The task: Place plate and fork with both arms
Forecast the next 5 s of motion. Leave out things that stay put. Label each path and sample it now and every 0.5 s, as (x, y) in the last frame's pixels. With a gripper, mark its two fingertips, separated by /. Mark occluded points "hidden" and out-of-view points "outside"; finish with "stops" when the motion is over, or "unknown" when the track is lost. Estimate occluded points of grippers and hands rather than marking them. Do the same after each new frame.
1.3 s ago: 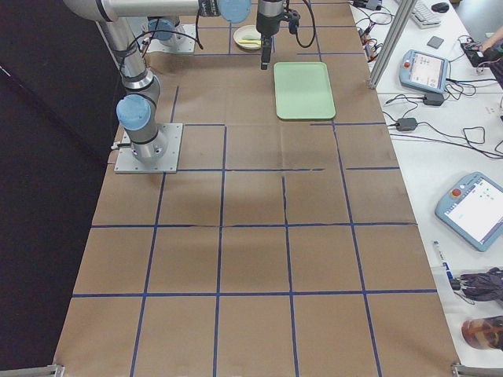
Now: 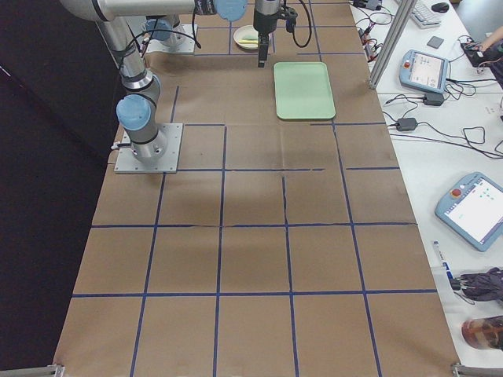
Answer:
robot's left gripper: outside outside outside outside/(252, 5) (252, 9)/(249, 16) (252, 18)/(250, 24) (252, 21)/(251, 26) (251, 22)/(251, 28) (250, 25)/(251, 30) (250, 28)/(251, 30) (252, 29)/(252, 29)

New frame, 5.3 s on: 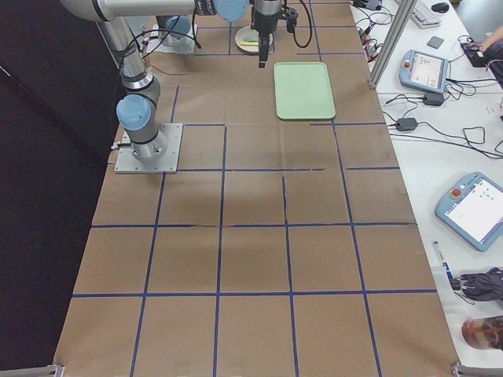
white round plate: (254, 38) (271, 52) (289, 66) (304, 78) (306, 81) stops
yellow plastic fork: (255, 44) (272, 58) (289, 72) (304, 84) (306, 87) stops
pale green spoon: (256, 39) (273, 53) (290, 67) (305, 80) (308, 82) stops
robot's left gripper: (256, 27)/(256, 28) (271, 31)/(271, 31) (295, 53)/(295, 53) (301, 65)/(301, 65) (304, 68)/(304, 68) (302, 63)/(304, 66) (296, 31)/(298, 39) outside/(276, 4) outside/(255, 1) outside/(250, 4) outside/(250, 4)
robot's right gripper: (262, 52)/(261, 67) (262, 52)/(261, 67) (262, 52)/(261, 68) (262, 52)/(261, 68) (262, 52)/(262, 68) (262, 51)/(262, 67) (263, 51)/(263, 67) (267, 50)/(267, 65) (282, 44)/(282, 60) (300, 42)/(302, 56) (304, 51)/(305, 65)

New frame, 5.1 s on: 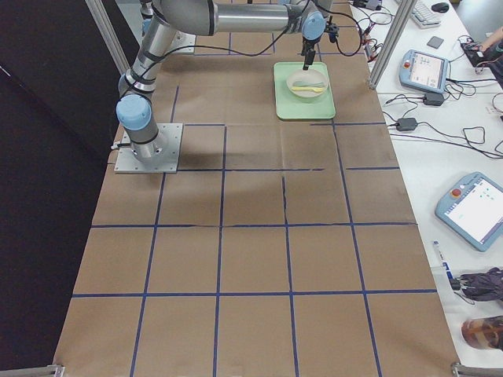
robot's right gripper: (303, 55)/(305, 68) (306, 67)/(307, 79) (305, 73)/(306, 81) (304, 76)/(305, 83) (304, 80)/(304, 86) (306, 84)/(307, 90) (306, 86)/(307, 92) (306, 87)/(307, 93) (307, 88)/(308, 92) (309, 86)/(309, 88) (309, 78)/(309, 80)

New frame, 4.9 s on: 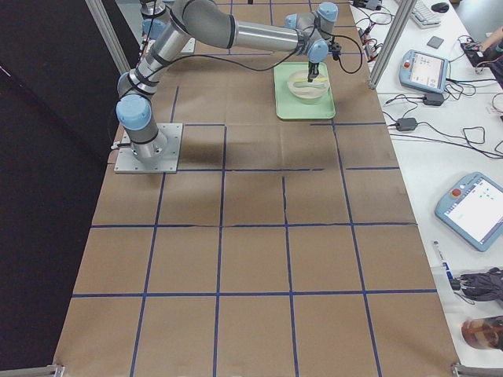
yellow plastic fork: (310, 80) (311, 83) (312, 88) (310, 99) (308, 111) stops
robot's right gripper: (309, 80)/(310, 82) (310, 79)/(310, 81) (311, 92)/(311, 94) (306, 105)/(306, 107) (307, 110)/(308, 112) (309, 106)/(310, 112) (306, 85)/(308, 99) (289, 65)/(292, 79) (267, 55)/(269, 69) (258, 55)/(259, 70) (258, 54)/(259, 70)

